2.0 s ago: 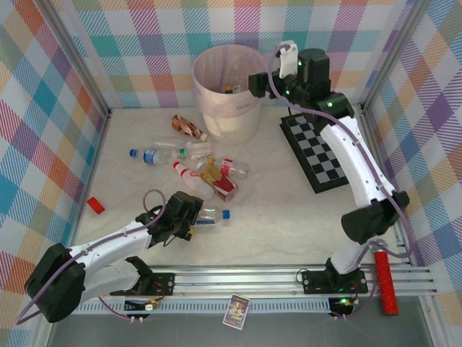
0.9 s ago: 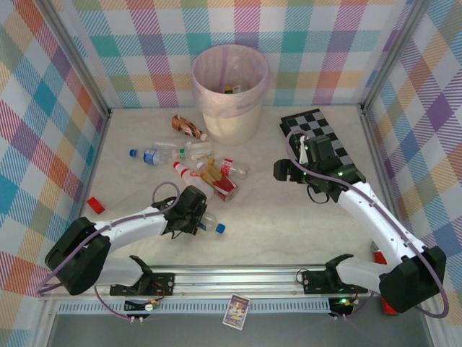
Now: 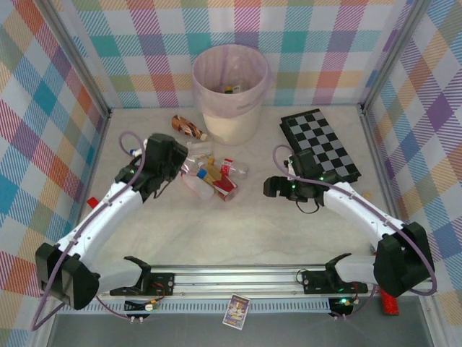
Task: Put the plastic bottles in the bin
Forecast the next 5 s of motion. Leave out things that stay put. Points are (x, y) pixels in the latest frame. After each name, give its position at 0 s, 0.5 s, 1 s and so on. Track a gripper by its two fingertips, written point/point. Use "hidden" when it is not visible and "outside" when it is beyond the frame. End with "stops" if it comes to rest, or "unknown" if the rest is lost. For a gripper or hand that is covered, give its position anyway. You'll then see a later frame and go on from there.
clear bottle with blue cap: (181, 160) (183, 106) (193, 79) (203, 55) (214, 70) (220, 88) hidden hidden hidden hidden hidden
bottle with gold and red label: (217, 181) (217, 181) (217, 181) (217, 181) (217, 181) (217, 181) (217, 181) (217, 181) (217, 181) (217, 180) (218, 171)
robot's left gripper: (176, 163)/(182, 151) (177, 107)/(184, 96) (190, 75)/(198, 67) (202, 55)/(210, 49) (207, 67)/(222, 60) (206, 66)/(225, 57) (199, 64)/(221, 55) (175, 89)/(199, 79) (160, 173)/(182, 161) (161, 220)/(175, 202) (169, 213)/(182, 195)
robot's right gripper: (266, 190)/(287, 193) (255, 202)/(276, 205) (254, 206)/(274, 209) (255, 209)/(276, 212) (257, 211)/(278, 214) (257, 212)/(278, 214) (249, 209)/(269, 204) (228, 196)/(246, 185) (216, 194)/(234, 183) (217, 196)/(230, 188) (219, 189)/(231, 181)

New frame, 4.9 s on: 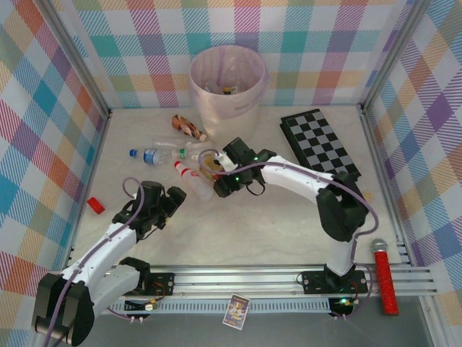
bottle with gold and red label: (218, 175) (216, 143) (231, 91) (244, 60) (239, 56) (235, 59) (237, 81) (239, 82) stops
robot's left gripper: (168, 214)/(181, 196) (177, 208)/(190, 191) (187, 207)/(204, 192) (188, 207)/(205, 193) (187, 206)/(204, 192) (187, 205)/(204, 191) (187, 204)/(205, 190) (188, 205)/(206, 190) (195, 192)/(214, 178) (198, 192)/(216, 177) (200, 191)/(211, 180)
robot's right gripper: (219, 191)/(231, 183) (223, 165)/(236, 155) (235, 118)/(251, 108) (244, 87)/(260, 80) (237, 81)/(253, 75) (233, 83)/(248, 76) (229, 86)/(249, 76) (228, 84)/(249, 74) (247, 99)/(273, 87) (270, 154)/(295, 144) (273, 176)/(298, 170)

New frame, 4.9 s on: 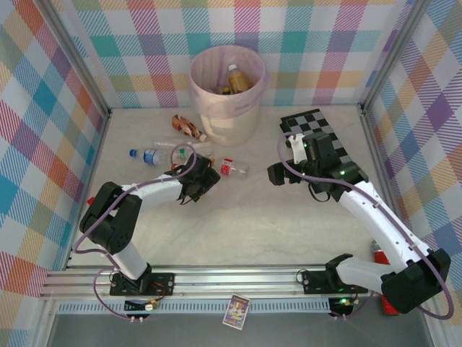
white bottle with red cap: (192, 182) (187, 164) (182, 146) (184, 118) (194, 81) (198, 62) (208, 57) (223, 76) (222, 82) (217, 84) (216, 84)
robot's left gripper: (200, 191)/(214, 178) (199, 187)/(209, 176) (184, 162)/(195, 154) (179, 139)/(193, 135) (189, 101)/(201, 97) (196, 74)/(206, 70) (208, 74)/(217, 68) (208, 72)/(221, 63) (208, 72)/(222, 64) (192, 72)/(209, 62) (137, 119)/(152, 102)
robot's right gripper: (272, 170)/(297, 163) (273, 177)/(298, 171) (272, 175)/(297, 170) (273, 180)/(298, 176) (272, 190)/(296, 186) (269, 195)/(291, 192) stops

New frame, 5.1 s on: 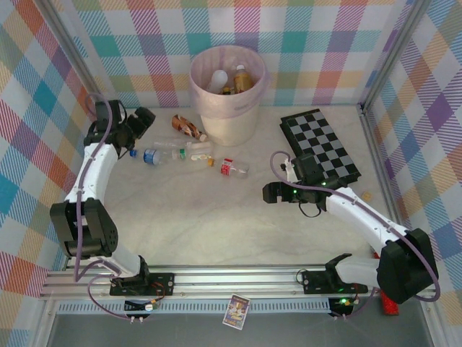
white bottle with red cap: (216, 84) (216, 84) (216, 84) (216, 84) (216, 84) (216, 84) (216, 84) (216, 84) (210, 82) (205, 81) (204, 80)
clear bottle with blue label: (153, 156) (153, 156) (151, 159) (145, 141) (138, 119) (161, 97) (191, 75) (209, 65) (217, 75) (222, 82) (222, 83)
robot's left gripper: (136, 136)/(150, 118) (140, 157)/(149, 138) (144, 168)/(151, 150) (145, 166)/(150, 153) (138, 136)/(142, 123) (157, 73)/(162, 62) (196, 53)/(204, 44) (203, 71)/(213, 64) (196, 70)/(213, 59) (196, 70)/(213, 59) (171, 70)/(190, 57)
robot's right gripper: (266, 194)/(288, 193) (267, 195)/(290, 193) (269, 195)/(292, 193) (270, 196)/(293, 194) (269, 195)/(293, 193) (268, 195)/(291, 193) (269, 198)/(293, 196) (272, 200)/(296, 198) stops

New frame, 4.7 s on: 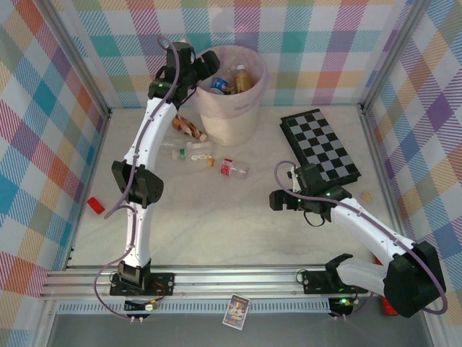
clear square bottle with green neck: (193, 152) (193, 152) (193, 152) (193, 152) (193, 152) (194, 152) (194, 151) (188, 143) (176, 118) (175, 96) (197, 89)
clear bottle with red label and yellow cap: (229, 167) (229, 167) (229, 167) (229, 167) (229, 167) (229, 167) (228, 168) (227, 173) (226, 177) stops
robot's left gripper: (195, 70)/(213, 59) (145, 85)/(163, 70) (146, 141)/(156, 123) (160, 158)/(165, 140) (177, 162)/(181, 144) (182, 161)/(184, 145) (183, 158)/(185, 148) (179, 144)/(180, 136) (159, 122)/(160, 113) (167, 68)/(169, 59) (207, 64)/(210, 56)
robot's right gripper: (273, 201)/(297, 199) (273, 201)/(297, 199) (273, 201)/(297, 199) (273, 202)/(297, 200) (273, 202)/(297, 200) (273, 202)/(297, 200) (274, 202)/(298, 200) (274, 201)/(298, 200) (268, 201)/(291, 199) (257, 202)/(279, 201) (241, 201)/(262, 199)

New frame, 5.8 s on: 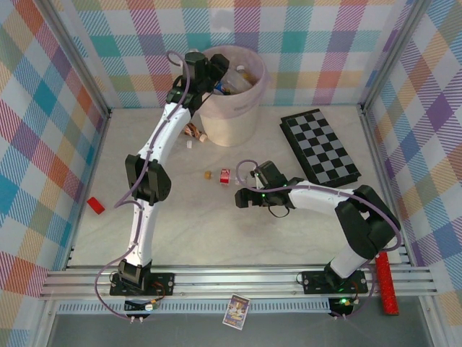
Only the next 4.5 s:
clear square bottle with green neck: (231, 79) (229, 82) (227, 87) stops
clear bottle with red label and yellow cap: (226, 176) (226, 176) (226, 176) (226, 176) (226, 176) (226, 176) (226, 176) (226, 176) (226, 176) (210, 162)
robot's left gripper: (216, 74)/(225, 61) (215, 74)/(226, 58) (205, 61)/(218, 44) (147, 82)/(158, 63) (168, 151)/(175, 131) (194, 182)/(198, 162) (207, 184)/(209, 167) (212, 178)/(213, 168) (212, 177)/(212, 170) (193, 161)/(193, 155)
robot's right gripper: (239, 201)/(260, 199) (239, 201)/(260, 199) (238, 200)/(260, 197) (238, 194)/(261, 191) (239, 188)/(262, 185) (233, 182)/(254, 184) (232, 180)/(250, 183) (233, 180)/(249, 183) (233, 180)/(250, 183) (242, 168)/(258, 171)

